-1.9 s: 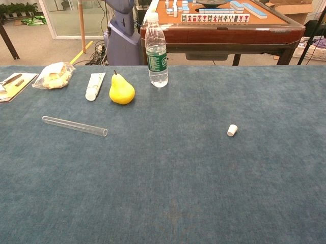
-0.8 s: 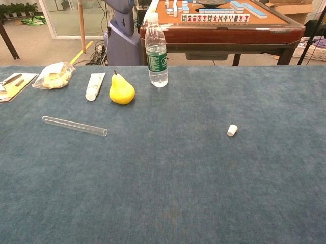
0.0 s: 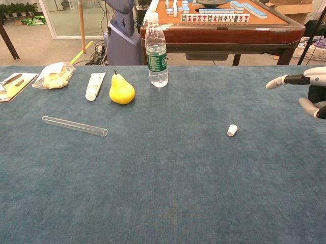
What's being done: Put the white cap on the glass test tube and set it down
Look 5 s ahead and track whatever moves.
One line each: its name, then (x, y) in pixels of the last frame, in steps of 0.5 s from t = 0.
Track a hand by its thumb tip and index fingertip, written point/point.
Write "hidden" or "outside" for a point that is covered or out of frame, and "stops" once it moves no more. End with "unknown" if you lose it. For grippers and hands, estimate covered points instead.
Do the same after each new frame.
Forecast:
white cap: (232, 130) (232, 130) (232, 130) (231, 130) (228, 132) stops
left robot hand: outside outside outside outside outside outside (0, 108)/(22, 76) (31, 115)/(55, 89) (63, 122)/(81, 106) (72, 127)/(81, 118) (72, 130)/(79, 122)
right robot hand: (301, 100)/(267, 87) (277, 121)/(250, 112) (261, 133)/(237, 124) (259, 136)/(234, 126) (258, 137)/(231, 126) (262, 120)/(233, 107) (282, 80)/(257, 53) (303, 60)/(280, 25) (306, 60)/(283, 26) (308, 63)/(285, 29) (312, 66)/(289, 32)

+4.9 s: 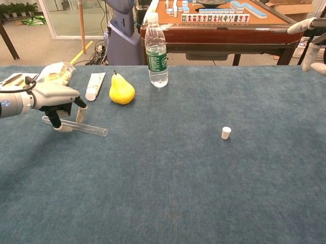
glass test tube: (75, 126) (74, 126) (71, 123) (68, 107) (68, 104) (67, 102) (67, 104) (65, 104) stops
left robot hand: (72, 130)/(79, 122) (72, 130)/(77, 124) (69, 126)/(73, 120) (66, 111)/(70, 104) (64, 109)/(69, 101) (63, 107)/(67, 99) (63, 108)/(68, 101) (60, 109)/(65, 101) stops
right robot hand: (312, 66)/(288, 32) (314, 67)/(290, 33) (321, 67)/(298, 34) (299, 72)/(283, 64) (269, 93)/(254, 71) (242, 113)/(227, 80) (230, 129)/(215, 94) (230, 134)/(215, 99) (229, 134)/(215, 100) (227, 134)/(214, 102) (226, 133)/(214, 106)

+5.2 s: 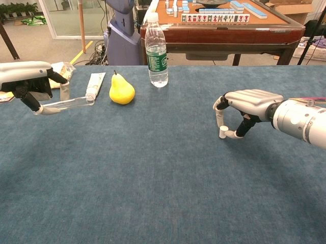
glass test tube: (64, 106) (72, 91) (97, 84) (118, 79) (125, 80) (126, 78) (128, 79) (129, 80) (129, 77) (128, 78) (124, 80)
white cap: (224, 132) (209, 75) (192, 35) (169, 28) (154, 30) (153, 35) (155, 37) (154, 40) (152, 40) (153, 44) (161, 57)
left robot hand: (60, 110)/(65, 103) (70, 97)/(74, 89) (95, 90)/(98, 84) (115, 86)/(118, 80) (124, 86)/(126, 81) (124, 85)/(126, 79) (127, 86)/(129, 80) (128, 85)/(130, 80) (129, 82)/(130, 76) (127, 82)/(129, 77) (124, 84)/(126, 79)
right robot hand: (225, 133)/(214, 108) (212, 75)/(201, 54) (197, 35)/(184, 12) (173, 28)/(165, 5) (157, 31)/(149, 7) (156, 35)/(148, 13) (158, 37)/(147, 17) (156, 41)/(145, 20) (153, 44)/(144, 20) (153, 48)/(144, 24) (158, 65)/(142, 23)

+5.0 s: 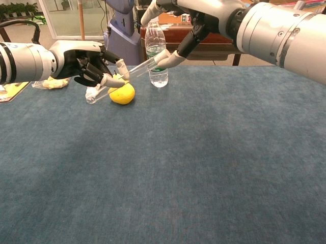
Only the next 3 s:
glass test tube: (124, 80) (114, 105) (116, 131) (121, 134) stops
white cap: (161, 57) (153, 97) (154, 137) (158, 142) stops
left robot hand: (124, 84)/(126, 79) (113, 109)/(116, 102) (115, 135)/(119, 128) (119, 137)/(125, 130) (111, 125)/(119, 114) (50, 99)/(60, 86) outside
right robot hand: (158, 65)/(142, 23) (183, 45)/(173, 0) (215, 35)/(209, 0) (216, 33)/(211, 0) (233, 33)/(227, 0) (275, 25)/(277, 0) outside

